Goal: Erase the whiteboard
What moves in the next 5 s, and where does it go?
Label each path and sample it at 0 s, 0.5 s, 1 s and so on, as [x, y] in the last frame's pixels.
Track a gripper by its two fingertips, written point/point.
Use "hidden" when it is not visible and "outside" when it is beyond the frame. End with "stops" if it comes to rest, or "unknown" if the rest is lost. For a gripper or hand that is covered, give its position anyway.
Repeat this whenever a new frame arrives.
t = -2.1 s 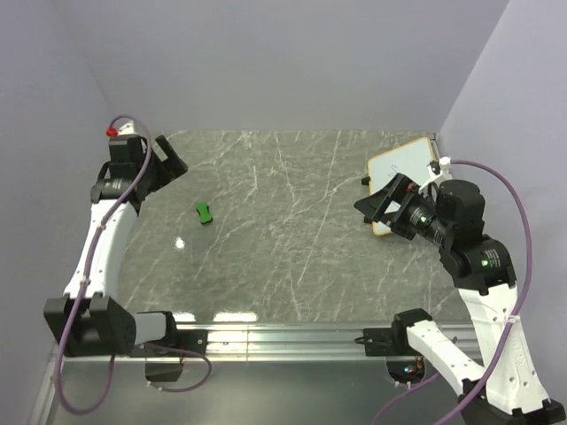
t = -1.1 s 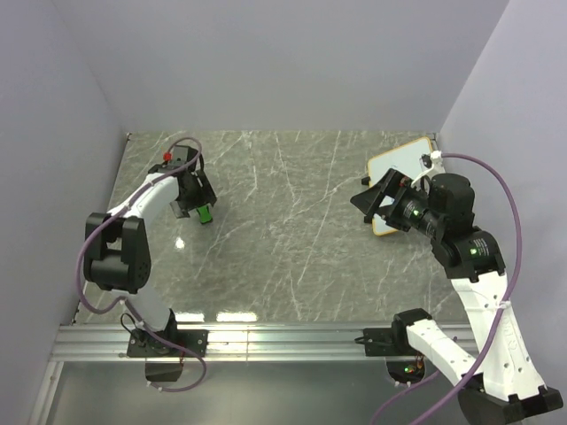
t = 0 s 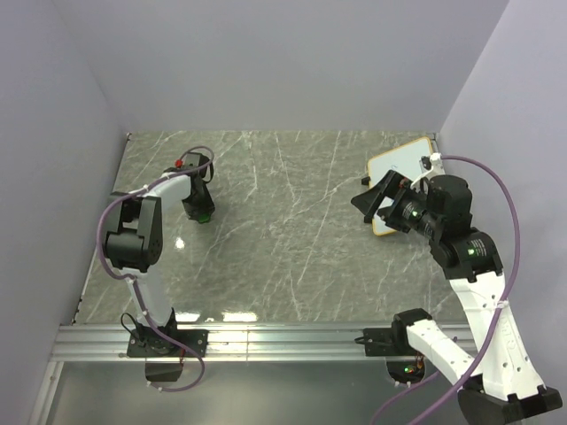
yellow-framed whiteboard: [404, 187] [404, 187] [404, 187] [404, 187] [403, 186] [395, 179] [372, 180] [321, 197] [288, 209] [291, 200] [291, 185]
robot's left gripper: [199, 219]/[208, 215] [205, 215]/[206, 214] [209, 206]/[210, 206] [207, 224]/[208, 223] [205, 225]/[206, 225] [205, 225]/[206, 225] [205, 224]/[206, 223] [205, 227]/[206, 226] [206, 221]/[207, 221] [208, 218]/[209, 218] [212, 210]/[213, 210]
robot's right gripper: [354, 198]/[377, 210] [389, 165]/[414, 187] [433, 163]/[452, 189] [427, 180]/[445, 204] [423, 175]/[438, 193] [414, 176]/[414, 176] [390, 174]/[390, 174] [323, 190]/[323, 190] [300, 192]/[300, 192] [303, 187]/[303, 187] [303, 168]/[303, 168]

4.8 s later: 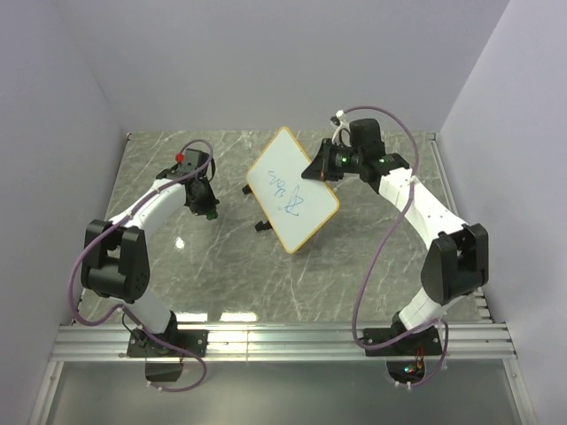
green eraser: [211, 211] [210, 211] [210, 212] [212, 208] [217, 203] [255, 186] [290, 185] [280, 203] [291, 208] [283, 207] [276, 202]
yellow-framed whiteboard: [291, 190] [290, 174] [287, 187] [283, 188] [284, 189] stops
robot's left gripper: [211, 212]/[212, 211] [211, 212]/[212, 212] [211, 213]/[212, 213] [212, 210]/[213, 209] [217, 205]/[218, 204] [253, 191]/[254, 191] [293, 190]/[294, 190] [281, 210]/[282, 210] [293, 214]/[294, 214] [288, 214]/[289, 213] [273, 207]/[274, 207]
robot's right gripper: [304, 174]/[304, 174] [302, 159]/[302, 159] [298, 174]/[298, 174] [293, 176]/[297, 178] [292, 181]/[303, 185] [301, 182]/[301, 182] stops

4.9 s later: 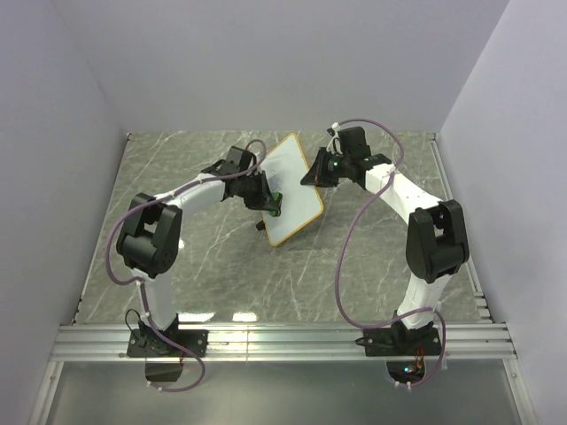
green eraser: [276, 204] [276, 199] [276, 192] [275, 180] [268, 184] [283, 180] [280, 173] [268, 174] [271, 172] [249, 165] [214, 197]
robot's left gripper: [277, 209]/[277, 209] [273, 201]/[274, 200] [284, 196]/[285, 196] [284, 175]/[285, 175] [269, 192]/[270, 192] [285, 186]/[286, 186] [284, 181]/[285, 180] [265, 181]/[266, 180] [279, 173]/[279, 173] [262, 164]/[263, 164] [209, 216]/[210, 216]
robot's right gripper: [303, 183]/[303, 183] [303, 181]/[303, 181] [303, 181]/[303, 181] [301, 182]/[301, 182] [302, 183]/[302, 183] [302, 183]/[302, 183] [302, 183]/[302, 183] [301, 183]/[302, 183] [301, 183]/[301, 183] [293, 187]/[293, 187] [284, 192]/[299, 196]

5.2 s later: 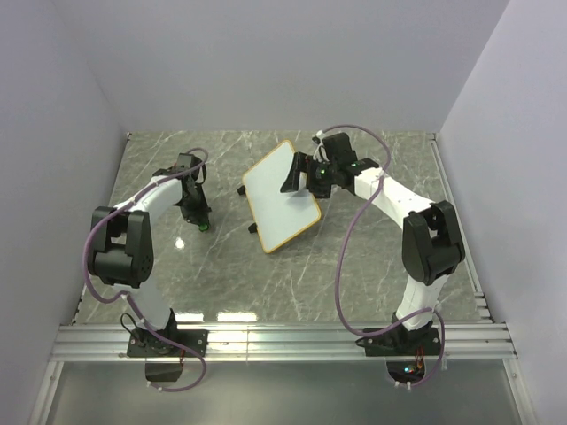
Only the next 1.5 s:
robot's left gripper: [204, 223]/[205, 223] [191, 229]/[215, 221] [186, 223]/[214, 214] [188, 189]/[216, 177]
robot's right gripper: [282, 190]/[304, 195] [327, 158]/[352, 166] [349, 192]/[375, 200] [355, 214]/[376, 223]

